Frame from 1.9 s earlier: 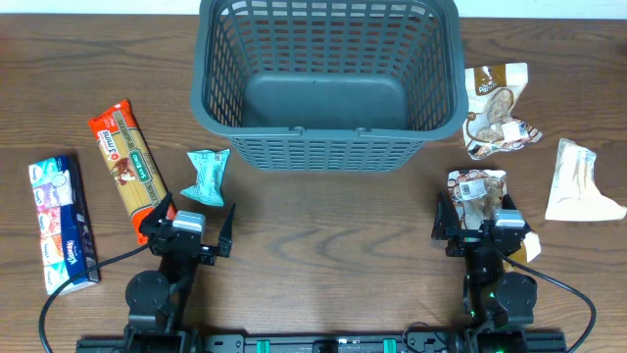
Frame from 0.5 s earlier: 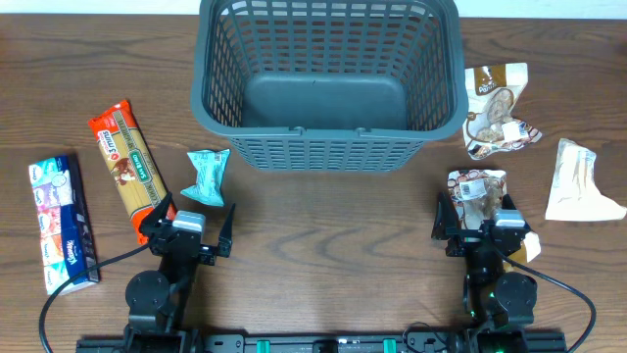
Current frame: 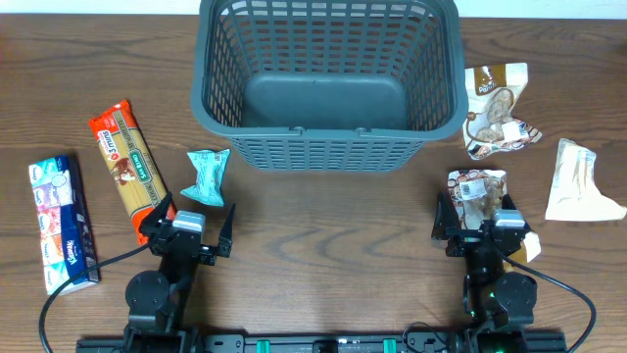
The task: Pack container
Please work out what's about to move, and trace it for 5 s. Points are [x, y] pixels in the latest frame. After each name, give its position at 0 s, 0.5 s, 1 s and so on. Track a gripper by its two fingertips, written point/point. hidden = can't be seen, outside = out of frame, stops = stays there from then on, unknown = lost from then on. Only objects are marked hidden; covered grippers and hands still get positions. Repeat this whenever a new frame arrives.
cream and brown mushroom pouch: [491, 227] [491, 227] [491, 227] [491, 227] [491, 227] [491, 227] [491, 227] [490, 227] [487, 220] [512, 155] [524, 61]
robot's left gripper: [173, 195]/[226, 206] [173, 195]/[226, 206] [166, 199]/[218, 203] [165, 199]/[217, 202] [162, 200]/[215, 202] [157, 201]/[210, 200] stops
robot's right gripper: [448, 195]/[501, 197] [446, 196]/[499, 198] [454, 196]/[505, 202] [478, 220]/[541, 225] [499, 197]/[564, 193] [491, 187]/[547, 180] [472, 195]/[516, 182] [468, 202]/[493, 194] [477, 190]/[480, 189] [515, 114]/[520, 114] outside

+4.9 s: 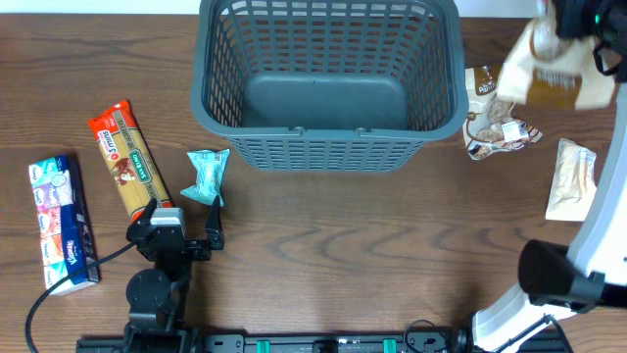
cream and brown mushroom pouch: [554, 64] [404, 50] [348, 81] [342, 113] stops
cream and brown mushroom pouch: [498, 111] [498, 111] [498, 111] [498, 111] [498, 111] [498, 111] [497, 112] [496, 113] [508, 89] [487, 46] [378, 53]
robot's right gripper: outside outside [319, 102]/[319, 97] [327, 95]/[337, 43] outside [514, 74]/[562, 75] [479, 119]/[518, 117] [492, 122]/[496, 122] [509, 99]/[510, 99] outside [349, 38]/[349, 37]

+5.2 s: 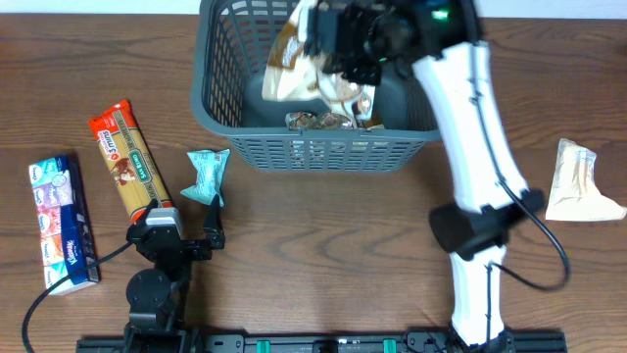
cream and brown mushroom pouch: [315, 67] [328, 110] [325, 115] stops
robot's right gripper: [328, 69]/[328, 68] [328, 134]/[332, 108] [400, 42]/outside [624, 64]/outside outside [544, 196]/[597, 224] [557, 202]/[617, 219] [563, 185]/[620, 183] [552, 184]/[603, 182] [552, 189]/[600, 189] [573, 182]/[574, 182]

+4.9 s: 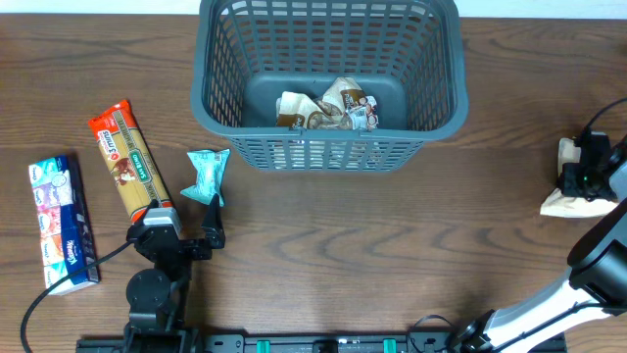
plain cream pouch: [577, 183] [552, 156] [521, 35] [384, 65] [355, 105] [338, 129] stops
robot's left gripper: [158, 202]/[209, 199] [158, 202]/[209, 199] [158, 202]/[209, 199] [158, 202]/[209, 199] [158, 202]/[209, 199] [158, 203]/[209, 200] [136, 215]/[194, 209] [122, 174]/[187, 168] [111, 178]/[173, 171] [75, 180]/[131, 160] [102, 173]/[148, 157]
robot's right gripper: [570, 183]/[579, 183] [546, 148]/[546, 148] [503, 17]/[503, 17] [352, 91]/[352, 91] [342, 140]/[344, 126] [421, 28]/outside [554, 40]/[616, 50] [513, 92]/[561, 105] [505, 99]/[551, 110] stops

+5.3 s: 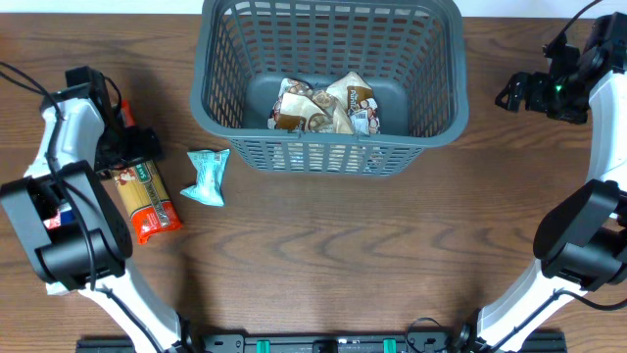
orange spaghetti packet: [135, 172] [137, 171] [141, 170] [146, 134] [166, 64] [262, 52] [286, 76] [310, 101] [315, 106] stops
robot's left gripper: [112, 176]/[156, 160] [124, 179]/[151, 169] [139, 177]/[141, 177] [134, 139]/[136, 138] [157, 36]/[161, 36] [266, 40]/[269, 43] [307, 74]/[308, 77] [302, 86]/[312, 115] [266, 24]/[288, 67] [26, 124]/[90, 131] [8, 232]/[72, 216]

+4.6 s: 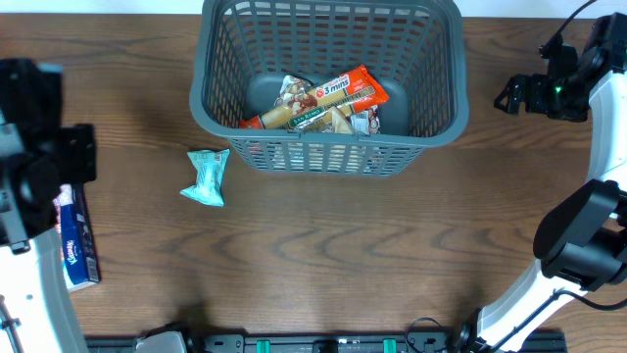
blue Kleenex tissue multipack: [64, 225] [64, 225] [64, 225] [64, 225] [64, 225] [65, 224] [66, 223] [68, 222] [75, 155] [113, 55] [252, 15]
robot's left gripper: [5, 150]/[71, 149] [17, 254]/[87, 232] [45, 251]/[104, 224] [52, 259]/[99, 230] [36, 244]/[90, 230] [17, 233]/[73, 224] [35, 238]/[86, 229] [62, 231]/[84, 224] [82, 203]/[99, 195] [83, 4]/[112, 9] outside

